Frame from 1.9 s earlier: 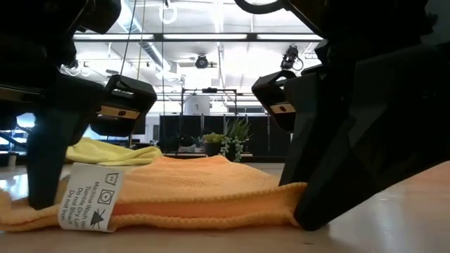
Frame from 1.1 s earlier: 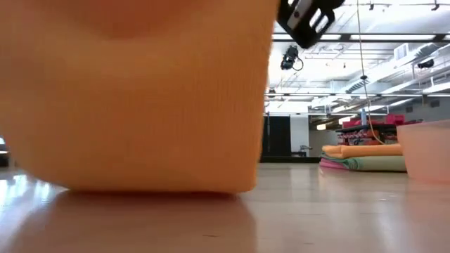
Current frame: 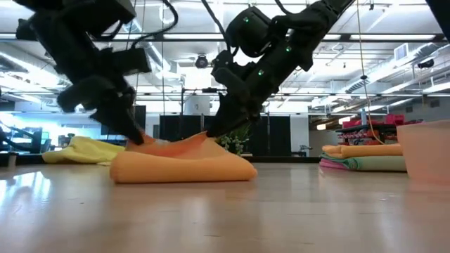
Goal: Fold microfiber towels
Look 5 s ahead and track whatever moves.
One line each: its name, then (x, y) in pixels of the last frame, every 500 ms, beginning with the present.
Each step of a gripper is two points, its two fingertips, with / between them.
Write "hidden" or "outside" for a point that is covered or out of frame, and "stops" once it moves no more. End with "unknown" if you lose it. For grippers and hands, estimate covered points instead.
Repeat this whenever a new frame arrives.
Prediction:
orange microfiber towel: (182, 161) (186, 157) (179, 158) (180, 162) (180, 163) (182, 162) (189, 164) (191, 165) (191, 166) (190, 165) (182, 165)
robot's left gripper: (139, 143)/(139, 143) (137, 139)/(136, 140) (127, 136)/(127, 137) (128, 138)/(128, 142) (148, 139)/(148, 140) (144, 165)/(144, 165) (169, 118)/(169, 118) (171, 164)/(171, 164) (169, 167)/(169, 167) (175, 150)/(175, 150) (139, 176)/(138, 177)
robot's right gripper: (209, 136)/(211, 136) (202, 128)/(204, 129) (191, 139)/(192, 140) (191, 148)/(193, 149) (198, 129)/(204, 132) (227, 168)/(227, 168) (218, 122)/(218, 122) (195, 139)/(195, 139) (202, 161)/(202, 161) (207, 151)/(207, 151) (221, 173)/(221, 173)

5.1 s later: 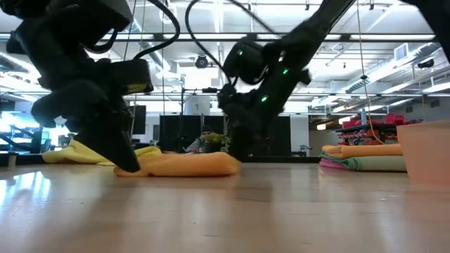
orange microfiber towel: (180, 165) (181, 167) (183, 167) (181, 167) (177, 167) (177, 167) (179, 167) (183, 167) (220, 145) (299, 109) (373, 129)
robot's left gripper: (129, 177)/(129, 177) (128, 106)/(128, 106) (139, 175)/(138, 175) (122, 175)/(121, 175) (100, 112)/(103, 103) (84, 161)/(105, 139) (103, 176)/(124, 157) (111, 181)/(120, 174) (172, 134)/(173, 133) (264, 88)/(264, 87) (333, 121)/(333, 120)
robot's right gripper: (233, 171)/(233, 171) (244, 117)/(244, 117) (196, 151)/(196, 151) (203, 148)/(204, 148) (225, 143)/(229, 146) (219, 148)/(233, 160) (215, 157)/(230, 171) (216, 172)/(221, 176) (240, 134)/(240, 134) (322, 92)/(322, 92) (386, 116)/(386, 116)

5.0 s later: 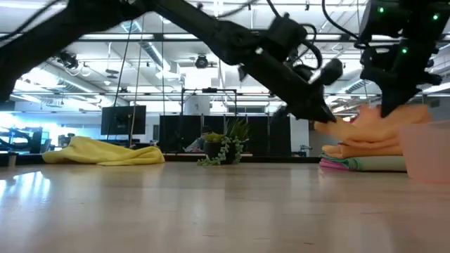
orange microfiber towel: (373, 129) (378, 132) (377, 138) (375, 141) stops
robot's left gripper: (333, 121)/(333, 120) (333, 124)/(335, 123) (320, 134)/(332, 127) (346, 123)/(354, 121) (353, 139)/(357, 138) (267, 115)/(269, 115) (116, 92)/(103, 82) outside outside outside (2, 117)/(0, 116)
robot's right gripper: (386, 116)/(386, 116) (401, 121)/(402, 121) (399, 124)/(404, 123) (386, 113)/(399, 112) (408, 131)/(409, 131) (363, 106)/(364, 106) (306, 76)/(306, 80) (276, 116)/(278, 120) (274, 115)/(276, 120) (276, 115)/(276, 120) (279, 118)/(280, 123)

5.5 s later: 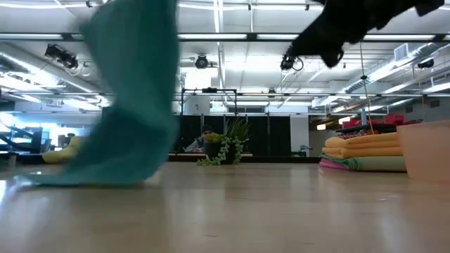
teal microfiber towel: (125, 102) (119, 157) (117, 181) (118, 183) (116, 183) (113, 182) (126, 163) (150, 98) (163, 113) (176, 127) (178, 139)
robot's right gripper: (292, 49)/(290, 57) (298, 34)/(296, 42) (301, 132)/(265, 132) (267, 211)/(226, 192) (242, 212)/(239, 210) (242, 215)/(241, 214) (259, 160)/(259, 160) outside outside outside (360, 92)/(360, 93)

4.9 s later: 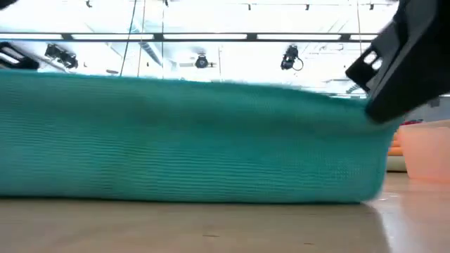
teal microfiber towel: (186, 139) (156, 144) (159, 165) (160, 175) (159, 176) (142, 178) (122, 181) (108, 184) (116, 188) (123, 188) (160, 184)
robot's left gripper: outside (36, 108)/(36, 108) (80, 133)/(78, 133) (91, 115)/(79, 115) (107, 164)/(106, 165) (57, 175)/(56, 175) (95, 142)/(95, 142) (67, 168)/(65, 167) (127, 135)/(127, 135) (139, 160)/(139, 160) (103, 173)/(103, 173)
robot's right gripper: (372, 121)/(372, 121) (278, 127)/(278, 127) (265, 139)/(267, 139) (251, 109)/(264, 120) (253, 181)/(253, 181) (266, 154)/(266, 154) (240, 150)/(240, 150) (236, 167)/(236, 167) (221, 115)/(221, 115) (155, 180)/(155, 180) (255, 179)/(255, 179)

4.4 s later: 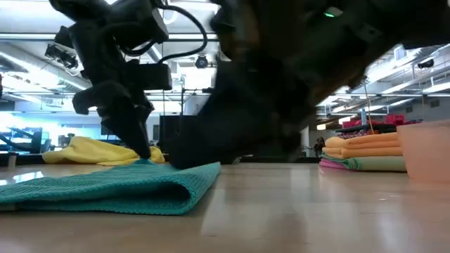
teal microfiber towel: (116, 188) (153, 185) (190, 181) (191, 178) (171, 175) (166, 174) (167, 174) (169, 174) (170, 174) (177, 169) (184, 164)
robot's left gripper: (144, 158)/(144, 158) (109, 177)/(109, 177) (93, 127)/(93, 127) (99, 164)/(99, 164) (73, 151)/(72, 151) (59, 145)/(39, 149) (51, 165)/(21, 171) (48, 169)/(22, 175) (54, 171)/(41, 174) (56, 167)/(55, 168) (62, 144)/(62, 145)
robot's right gripper: (175, 161)/(175, 161) (237, 187)/(237, 187) (264, 113)/(264, 113) (272, 189)/(272, 189) (291, 129)/(291, 130) (312, 124)/(310, 124) (315, 175)/(304, 167) (315, 184)/(306, 176) (316, 184)/(310, 178) (309, 171)/(308, 170) (288, 114)/(288, 114)

